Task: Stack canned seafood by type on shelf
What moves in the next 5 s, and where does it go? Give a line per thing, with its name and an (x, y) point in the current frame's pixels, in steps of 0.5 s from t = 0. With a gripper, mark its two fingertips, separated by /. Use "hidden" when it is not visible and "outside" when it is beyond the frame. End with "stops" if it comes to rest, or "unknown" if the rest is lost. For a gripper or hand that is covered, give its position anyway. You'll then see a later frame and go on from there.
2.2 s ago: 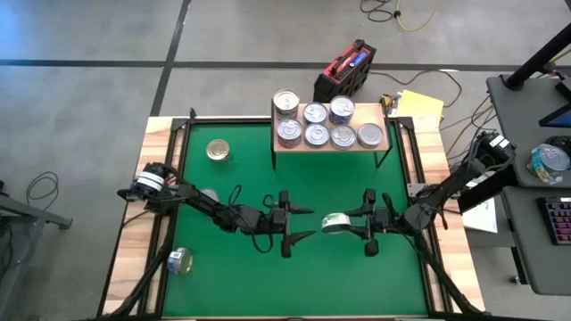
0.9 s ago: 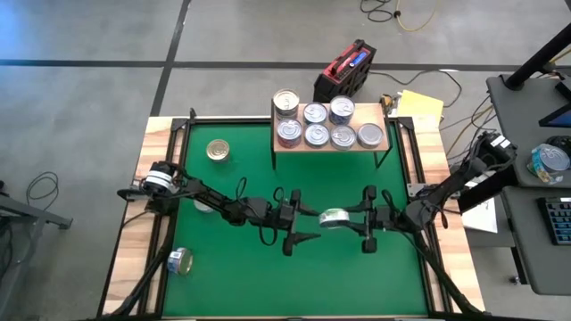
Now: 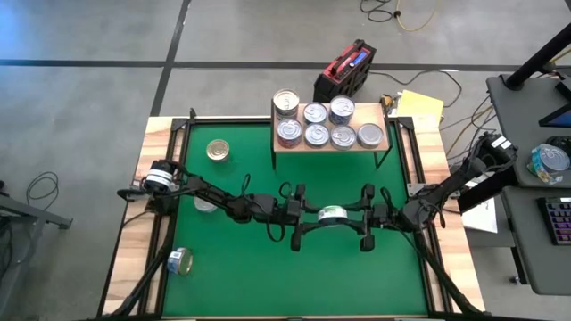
green-labeled tuna can: (332, 216) (328, 211) (318, 208) (316, 201) (317, 201) (318, 205) (319, 208) (322, 205) (339, 186) (358, 161) (366, 141)
robot's left gripper: (328, 215)/(327, 225) (324, 211)/(324, 219) (313, 208)/(312, 211) (311, 205)/(310, 204) (314, 204)/(313, 203) (315, 211)/(314, 211) (316, 212)/(314, 212) (317, 212)/(313, 213) (316, 212)/(311, 220) (309, 213)/(305, 224) (279, 188)/(280, 201)
robot's right gripper: (336, 218)/(337, 210) (338, 222)/(339, 203) (336, 234)/(337, 214) (328, 225)/(329, 217) (327, 219)/(327, 214) (327, 212)/(327, 208) (327, 210)/(326, 208) (327, 210)/(326, 208) (346, 190)/(348, 184) (359, 170)/(363, 164) (372, 144)/(377, 137)

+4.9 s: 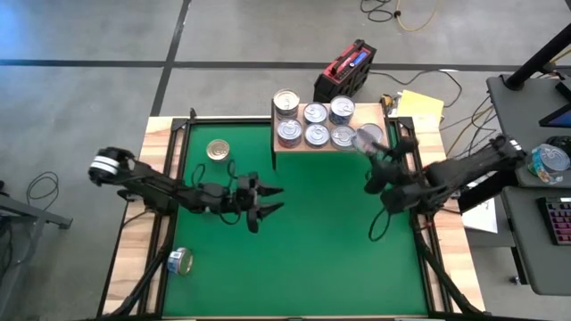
robot's left gripper: (284, 191)/(285, 203) (276, 186)/(277, 199) (276, 183)/(278, 197) (271, 178)/(273, 193) (261, 176)/(263, 190) (261, 177)/(263, 192) (261, 177)/(263, 192) (261, 177)/(263, 192) (261, 178)/(263, 193) (261, 182)/(263, 196) (262, 190)/(264, 205)
robot's right gripper: (367, 151)/(371, 145) (369, 152)/(373, 145) (374, 151)/(376, 144) (377, 144)/(379, 137) (375, 144)/(377, 138) (376, 142)/(378, 136) (377, 140)/(379, 134) stops

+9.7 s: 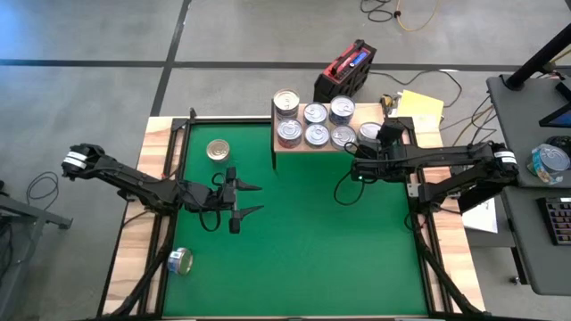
robot's right gripper: (373, 143)/(378, 132) (374, 143)/(378, 132) (375, 142)/(380, 131) (373, 140)/(379, 129) (373, 144)/(379, 133) (376, 147)/(382, 136) (377, 146)/(383, 135) (372, 141)/(379, 135) (372, 126)/(372, 126) (368, 120)/(368, 120) (365, 127)/(365, 127)

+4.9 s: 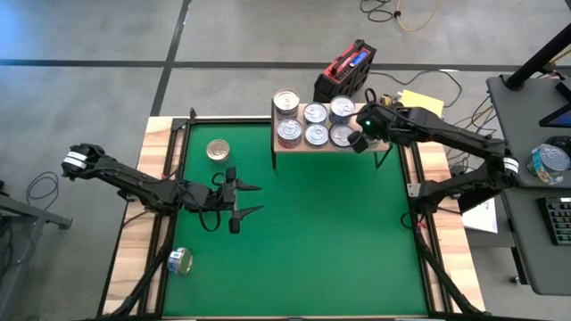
robot's left gripper: (262, 190)/(263, 206) (262, 190)/(263, 206) (262, 190)/(263, 206) (262, 190)/(263, 206) (262, 190)/(263, 206) (262, 190)/(263, 206) (262, 190)/(263, 206) (262, 190)/(263, 206) (262, 190)/(263, 206) (262, 197)/(263, 212) (267, 208)/(269, 222)
robot's right gripper: (366, 125)/(366, 125) (362, 132)/(362, 132) (365, 135)/(365, 135) (369, 137)/(370, 137) (374, 139)/(374, 139) (377, 140)/(377, 140) (379, 139)/(379, 139) (381, 135)/(381, 135) (380, 136)/(380, 136) (359, 152)/(359, 152) (371, 144)/(371, 143)

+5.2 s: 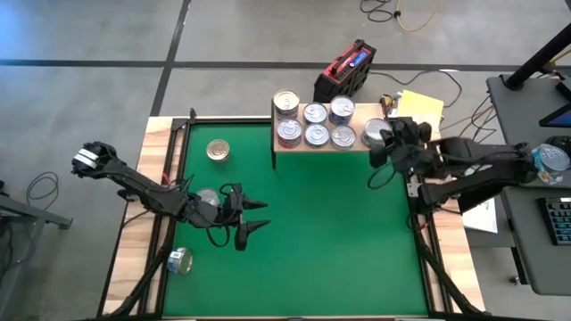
robot's left gripper: (268, 207)/(270, 221) (268, 206)/(271, 220) (268, 204)/(271, 219) (268, 204)/(271, 219) (268, 204)/(271, 219) (268, 204)/(271, 219) (268, 204)/(271, 219) (264, 206)/(269, 218) (259, 212)/(264, 223) (229, 216)/(238, 223) (205, 202)/(217, 209)
robot's right gripper: (379, 132)/(379, 132) (388, 126)/(388, 126) (383, 130)/(383, 130) (377, 130)/(377, 130) (375, 131)/(375, 131) (373, 131)/(373, 131) (374, 128)/(375, 128) (364, 145)/(364, 145) (358, 166)/(358, 166) (350, 174)/(350, 174) (346, 176)/(346, 176)

